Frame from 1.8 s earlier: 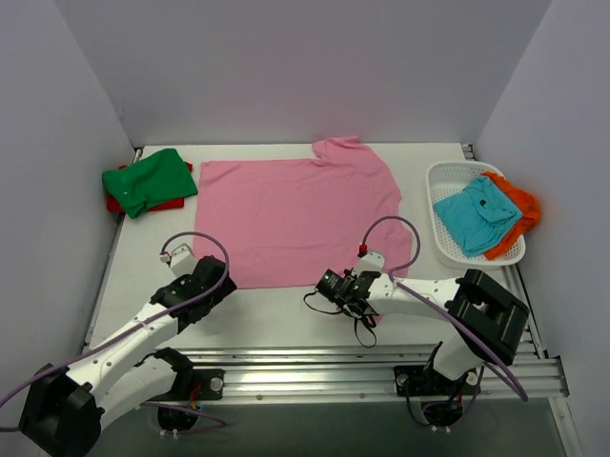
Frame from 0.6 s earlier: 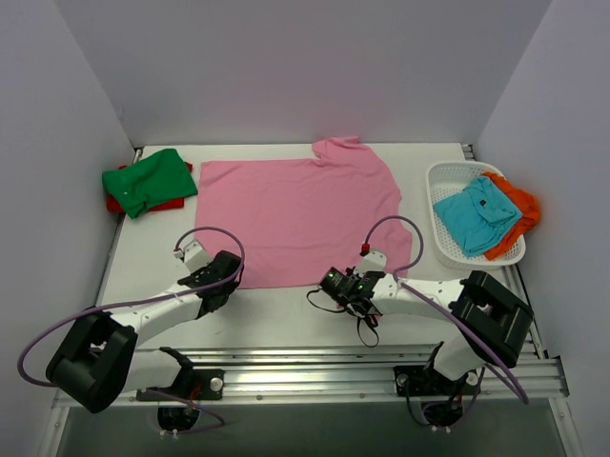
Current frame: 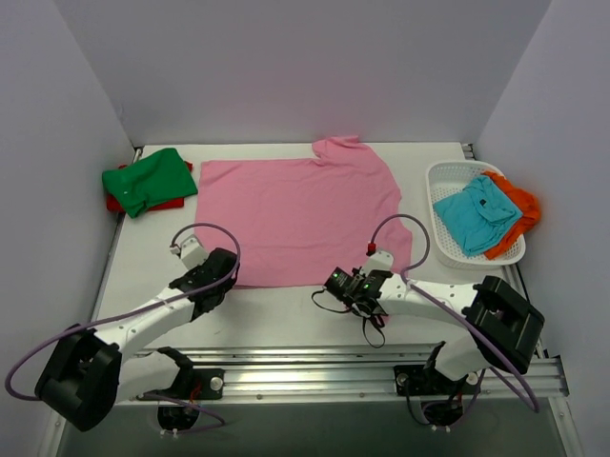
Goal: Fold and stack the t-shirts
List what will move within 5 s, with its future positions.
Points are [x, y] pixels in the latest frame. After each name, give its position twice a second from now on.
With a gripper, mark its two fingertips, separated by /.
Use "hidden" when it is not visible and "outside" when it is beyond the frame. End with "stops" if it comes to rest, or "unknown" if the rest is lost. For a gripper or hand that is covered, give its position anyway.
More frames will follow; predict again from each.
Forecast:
pink t-shirt: [305, 223] [305, 218] [304, 210] [301, 203] [298, 198] stops
left gripper: [234, 282]/[230, 287] [235, 265]/[231, 269] [236, 242]/[233, 246] [232, 210]/[227, 215] [229, 192]/[220, 202] [229, 182]/[207, 201] [231, 189]/[209, 207] stops
right gripper: [350, 302]/[354, 298] [342, 285]/[346, 281] [334, 258]/[338, 254] [330, 222]/[334, 219] [333, 203]/[344, 197] [319, 195]/[340, 182] [323, 218]/[343, 203] [319, 222]/[337, 207] [336, 223]/[344, 215] [345, 219]/[350, 213] [347, 214]/[352, 208]

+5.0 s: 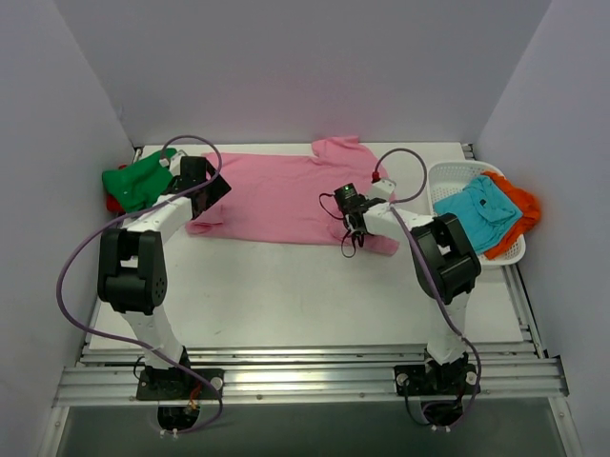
pink t-shirt: [298, 197] [312, 196] stops
left gripper: [231, 189]/[209, 208] [231, 189]/[209, 208] [231, 188]/[209, 207] [234, 192]/[212, 211] [244, 203]/[219, 224] [257, 223]/[232, 243] [255, 222]/[234, 243] [255, 222]/[237, 240] [247, 223]/[237, 237] [235, 220]/[229, 230] [228, 209]/[222, 218]
right gripper: [347, 213]/[353, 208] [371, 200]/[376, 195] [375, 187]/[381, 182] [390, 183]/[405, 174] [386, 183]/[408, 164] [382, 189]/[408, 166] [379, 191]/[405, 167] [378, 194]/[402, 170] stops

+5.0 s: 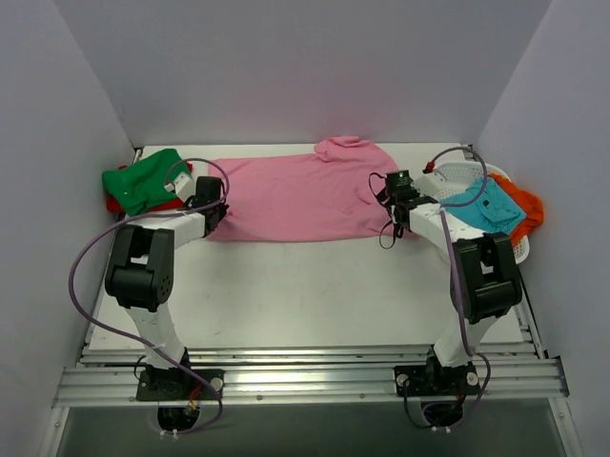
pink t-shirt: [312, 194] [310, 193] [310, 193] [310, 194] [312, 203] [317, 218] stops
left gripper: [227, 208]/[221, 217] [224, 190]/[208, 211] [219, 161]/[201, 188] [225, 144]/[206, 171] [230, 163]/[213, 186] [232, 175]/[214, 199] [230, 160]/[209, 185] stops
right gripper: [376, 197]/[399, 173] [375, 189]/[399, 166] [369, 162]/[391, 136] [355, 148]/[374, 122] [355, 169]/[374, 144] [364, 184]/[385, 159] [368, 166]/[389, 138] [368, 155]/[387, 129] [371, 152]/[390, 128] [369, 150]/[388, 127] [370, 154]/[385, 136]

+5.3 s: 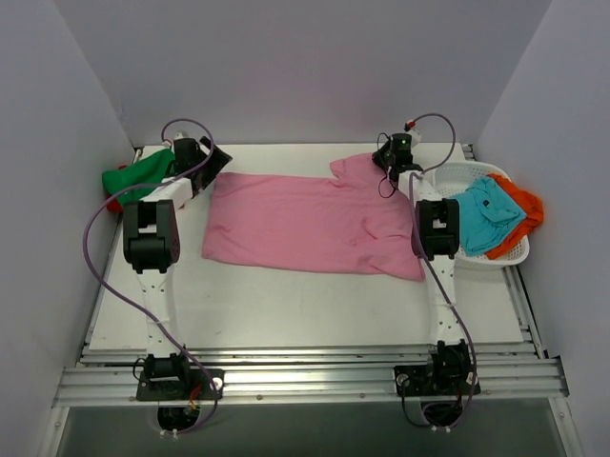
pink t-shirt: [318, 221] [318, 221] [318, 221] [318, 221] [318, 221] [317, 220] [316, 219] [316, 218] [315, 221] [314, 230] [313, 233]
left gripper: [232, 158]/[211, 181] [222, 163]/[202, 186] [231, 164]/[213, 185] [230, 166]/[215, 183] [228, 170]/[218, 181] [226, 171]/[220, 178] [225, 170]/[221, 176] [222, 168]/[218, 173] [217, 172]/[214, 178] [212, 189]/[209, 194] [212, 197]/[209, 202]
right gripper: [374, 159]/[382, 148] [374, 159]/[380, 150] [374, 160]/[379, 152] [374, 161]/[379, 153] [374, 161]/[378, 155] [375, 162]/[378, 157] [375, 163]/[378, 158] [375, 156]/[378, 151] [371, 168]/[374, 164] [382, 183]/[385, 177] [394, 211]/[396, 205]

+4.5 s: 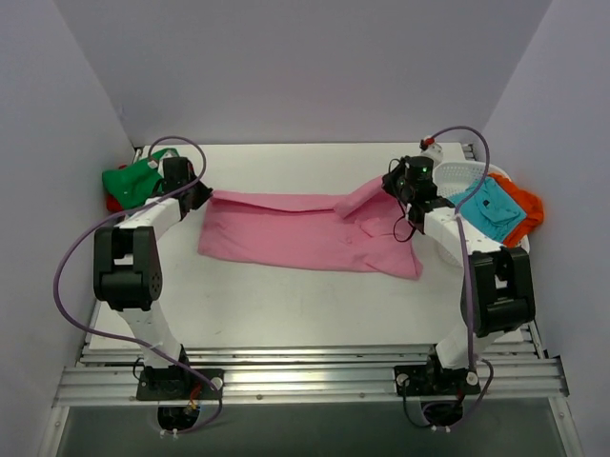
pink t-shirt: [314, 230] [313, 233] [312, 236] [311, 238] [310, 238] [308, 236] [292, 223] [286, 209] [286, 204] stops
left gripper: [212, 190]/[209, 195] [212, 198]/[209, 203] [211, 209]/[207, 215] [219, 213]/[200, 236] [220, 179]/[199, 204] [217, 180]/[196, 204] [214, 179]/[193, 202] [212, 179]/[191, 202] [211, 178]/[190, 202] [205, 179]/[185, 203] [192, 180]/[172, 205]
right gripper: [383, 184]/[386, 178] [395, 213]/[397, 207] [396, 239]/[401, 232] [393, 244]/[419, 218] [389, 240]/[415, 214] [381, 239]/[390, 229] [367, 213]/[374, 206] [356, 175]/[370, 161] [332, 165]/[356, 141] [267, 217]/[288, 188] [231, 244]/[246, 214]

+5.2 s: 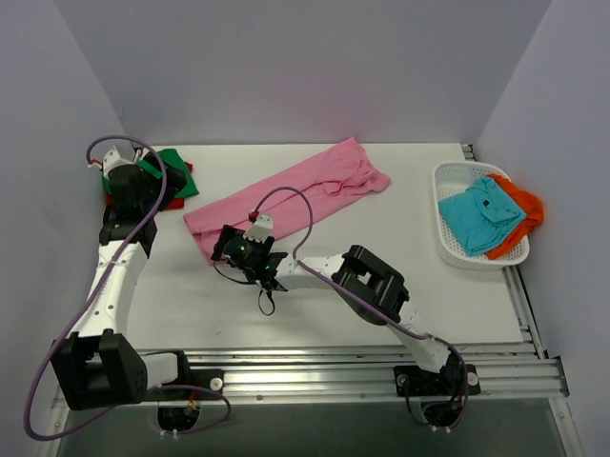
pink t-shirt: [286, 204] [285, 201] [282, 199] [289, 203] [312, 214] [340, 227] [345, 229] stops
left gripper: [186, 180]/[166, 206] [177, 186]/[157, 211] [174, 188]/[154, 214] [174, 188]/[154, 214] [180, 186]/[160, 213] [227, 203]/[202, 225] [280, 246]/[249, 259] [289, 287]/[261, 296] [298, 293]/[270, 302] [307, 291]/[279, 299] [304, 290]/[285, 298]
right gripper: [213, 257]/[226, 227] [205, 253]/[218, 223] [215, 251]/[230, 227] [240, 258]/[252, 239] [293, 274]/[305, 259] [349, 287]/[372, 270] [363, 293]/[394, 272] [341, 300]/[369, 276] [335, 301]/[362, 277] [335, 302]/[364, 279] [331, 306]/[358, 284]

